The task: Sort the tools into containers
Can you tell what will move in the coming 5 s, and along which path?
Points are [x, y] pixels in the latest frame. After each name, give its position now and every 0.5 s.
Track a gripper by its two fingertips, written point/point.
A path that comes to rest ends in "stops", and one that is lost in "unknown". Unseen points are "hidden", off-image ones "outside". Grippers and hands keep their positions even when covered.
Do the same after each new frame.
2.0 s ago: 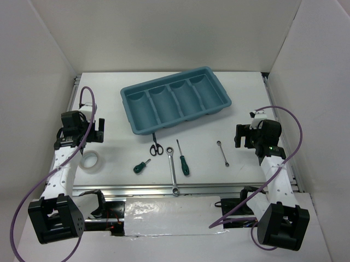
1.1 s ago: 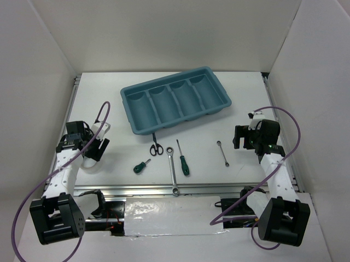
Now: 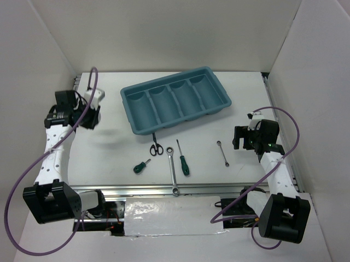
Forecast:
roll of clear tape: [94, 116] [122, 89] [143, 102] [142, 110] stops
robot's left gripper: [95, 120]/[98, 122] [130, 91]/[132, 91] [144, 98]/[149, 97] [134, 85]/[140, 86] [94, 96]/[113, 98] [87, 108]/[106, 106] stops
robot's right gripper: [233, 141]/[250, 140] [233, 142]/[250, 141] [233, 143]/[250, 142] [233, 143]/[250, 142] [228, 147]/[239, 144] [220, 154]/[229, 151] [222, 153]/[223, 152] [222, 145]/[222, 145] [222, 156]/[227, 154] [222, 158]/[226, 156] [225, 156]/[225, 156]

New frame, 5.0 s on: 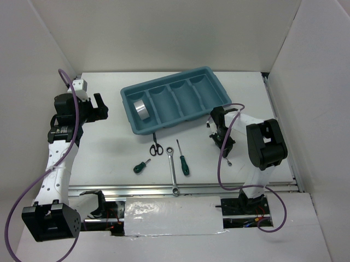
small silver wrench: [224, 153] [223, 151] [197, 120] [172, 96] [165, 108] [168, 113] stops
robot's left gripper: [88, 110]/[107, 108] [87, 109]/[106, 107] [88, 109]/[107, 107] [88, 114]/[107, 111] [88, 115]/[107, 112] [83, 115]/[102, 110] [81, 115]/[100, 110] stops
robot's right gripper: [225, 156]/[225, 156] [223, 155]/[224, 154] [211, 138]/[212, 138] [171, 97]/[171, 97] [160, 109]/[167, 105] [169, 124]/[174, 121] [166, 173]/[174, 168] [164, 183]/[171, 179] [167, 178]/[175, 173] [169, 167]/[176, 164] [174, 167]/[181, 164]

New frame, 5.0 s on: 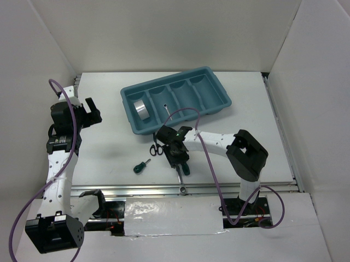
large silver wrench: [177, 171] [177, 171] [177, 168] [174, 150] [171, 86] [165, 98] [164, 107] stops
robot's left gripper: [79, 116]/[98, 111] [79, 115]/[98, 111] [79, 115]/[98, 110] [79, 116]/[98, 111] [81, 117]/[100, 112] [83, 120]/[102, 115] [96, 120]/[112, 121] [129, 146]/[137, 159] [139, 156]/[145, 169] [140, 161]/[142, 165] [140, 143]/[148, 157]
robot's right gripper: [174, 167]/[181, 164] [176, 169]/[181, 166] [176, 169]/[179, 168] [171, 160]/[174, 158] [169, 86]/[172, 86] [163, 97]/[165, 96] [161, 99]/[171, 96] [184, 104]/[195, 102] [190, 121]/[201, 119] [192, 125]/[202, 124] [197, 121]/[207, 119]

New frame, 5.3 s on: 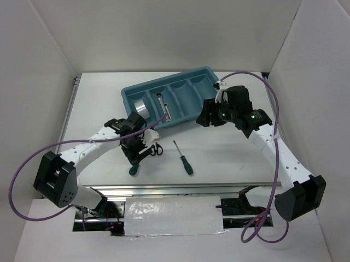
stubby green screwdriver: [136, 167] [136, 167] [137, 165] [141, 142] [146, 119] [148, 115] [148, 115] [155, 109] [175, 95] [187, 92] hidden
robot's left gripper: [130, 152]/[137, 164] [128, 164]/[134, 174] [132, 167]/[136, 173] [142, 144]/[147, 151] [149, 120]/[154, 125] [149, 119]/[153, 124] [150, 119]/[154, 124] [148, 118]/[155, 124] [126, 108]/[142, 114] [126, 119]/[142, 124] [124, 119]/[140, 125]
robot's right gripper: [197, 121]/[206, 119] [196, 122]/[206, 120] [196, 122]/[205, 120] [194, 122]/[203, 120] [159, 107]/[165, 104] [148, 118]/[153, 114] [145, 119]/[150, 117] [145, 118]/[147, 116] [181, 87]/[185, 86] [188, 98]/[192, 96] [181, 111]/[191, 105]

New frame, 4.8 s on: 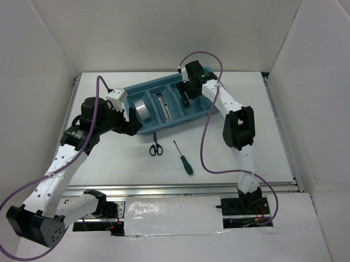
long green screwdriver: [184, 159] [184, 159] [183, 159] [179, 151] [178, 127] [190, 82] [187, 96] hidden [188, 102] stops
robot's left gripper: [126, 119]/[142, 125] [120, 122]/[137, 125] [118, 123]/[135, 125] [118, 122]/[135, 124] [118, 120]/[136, 123] [121, 121]/[138, 124] [130, 133]/[145, 137] [108, 121]/[124, 117] [95, 120]/[112, 115] [97, 121]/[113, 116] [99, 121]/[114, 116]
robot's right gripper: [185, 101]/[196, 95] [179, 162]/[189, 154] [181, 170]/[189, 164] [182, 176]/[186, 171] [174, 134]/[178, 129] [185, 95]/[190, 93] [187, 107]/[195, 104] [158, 139]/[164, 136] [154, 158]/[159, 156] [151, 153]/[156, 152] [152, 153]/[156, 152]

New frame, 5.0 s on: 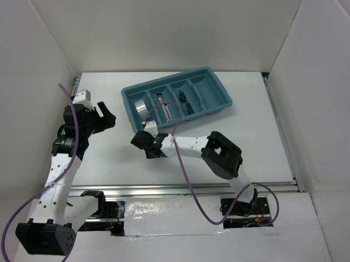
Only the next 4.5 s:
black-handled scissors: hidden hidden hidden hidden hidden hidden [167, 145] [183, 123] [212, 84] [209, 91]
robot's left gripper: [99, 121]/[114, 116] [99, 121]/[115, 116] [98, 120]/[114, 116] [99, 120]/[114, 115] [99, 120]/[115, 116] [99, 121]/[115, 116] [98, 121]/[114, 117] [96, 120]/[114, 116] [98, 110]/[117, 108] [97, 113]/[116, 112]
robot's right gripper: [152, 153]/[156, 152] [153, 152]/[157, 152] [157, 155]/[162, 154] [161, 154]/[165, 153] [160, 155]/[164, 154] [160, 155]/[162, 155] [169, 156]/[172, 155] [188, 128]/[191, 127] [219, 90]/[221, 89] [208, 93]/[214, 90]

